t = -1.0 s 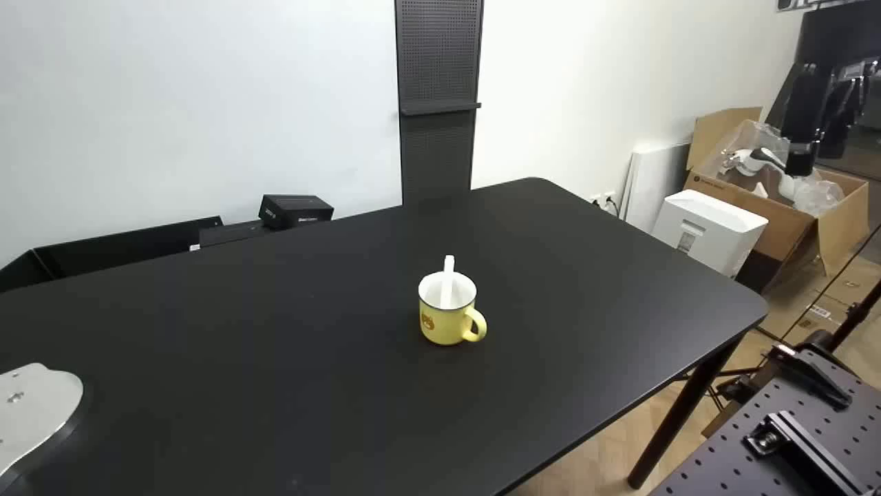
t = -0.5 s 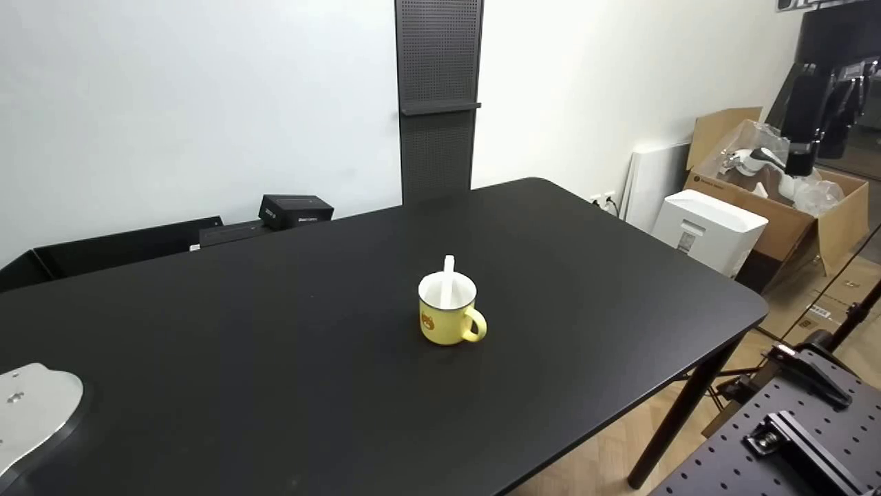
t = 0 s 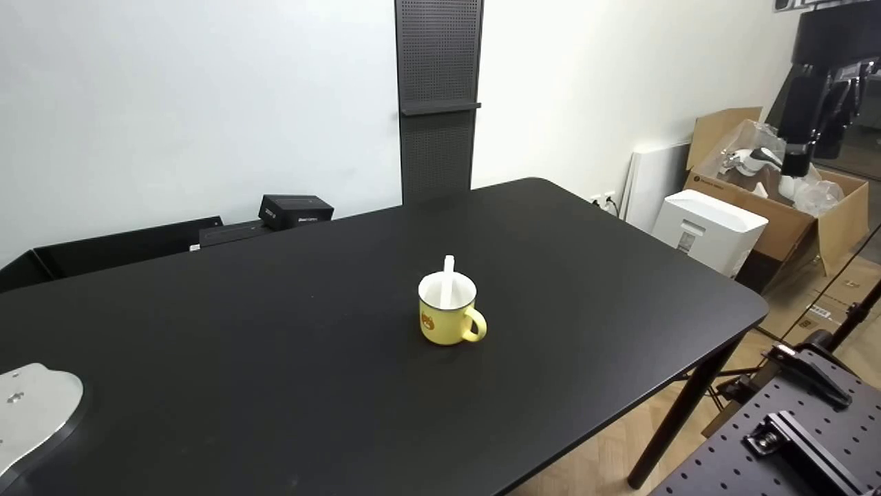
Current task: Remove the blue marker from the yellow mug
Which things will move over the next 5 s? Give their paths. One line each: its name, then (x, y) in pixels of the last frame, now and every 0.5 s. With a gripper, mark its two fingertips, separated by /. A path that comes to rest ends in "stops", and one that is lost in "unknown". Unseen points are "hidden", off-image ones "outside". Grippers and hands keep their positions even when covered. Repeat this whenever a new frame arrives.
white marker with blue cap: (446, 295) (446, 295) (446, 295) (446, 295) (446, 295) (446, 295) (445, 295) (437, 294) (424, 288) stops
yellow mug: (450, 309) (450, 309) (450, 309) (450, 309) (450, 309) (450, 309) (449, 308) (440, 305) (424, 300) stops
gripper: (825, 156)/(796, 173) (700, 190)/(672, 217) (569, 225)/(529, 250) (554, 233)/(512, 257) (547, 220)/(496, 232) (518, 225)/(462, 232) (496, 269)/(442, 278) (473, 280)/(423, 287) (456, 272)/(407, 278) (450, 259)/(400, 262) (444, 250)/(415, 251)

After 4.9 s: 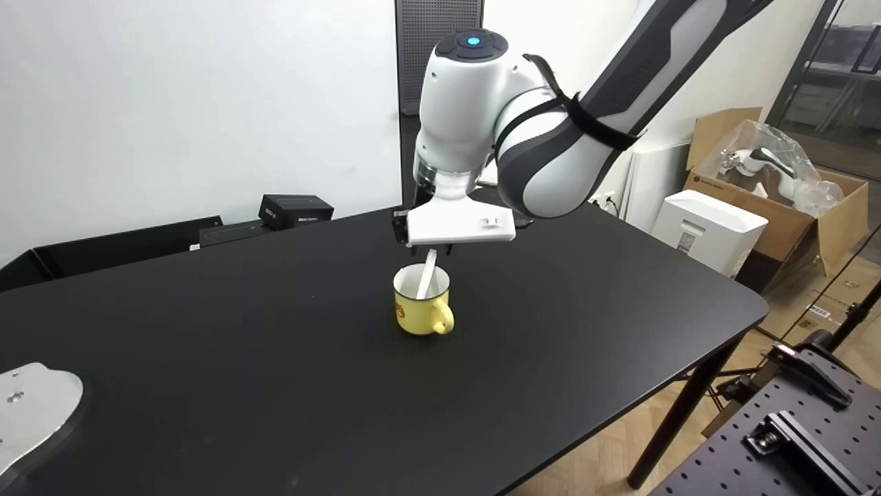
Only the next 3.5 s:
white marker with blue cap: (424, 287) (425, 286) (431, 280) (442, 250) (454, 220) (475, 201) (496, 223) (489, 258)
gripper: (445, 250)/(412, 252) (436, 252)/(427, 252) (437, 251)/(429, 251) (442, 227)/(434, 227) (457, 193)/(449, 191) (487, 178)/(479, 177) (507, 202)/(498, 200) (496, 235)/(488, 234)

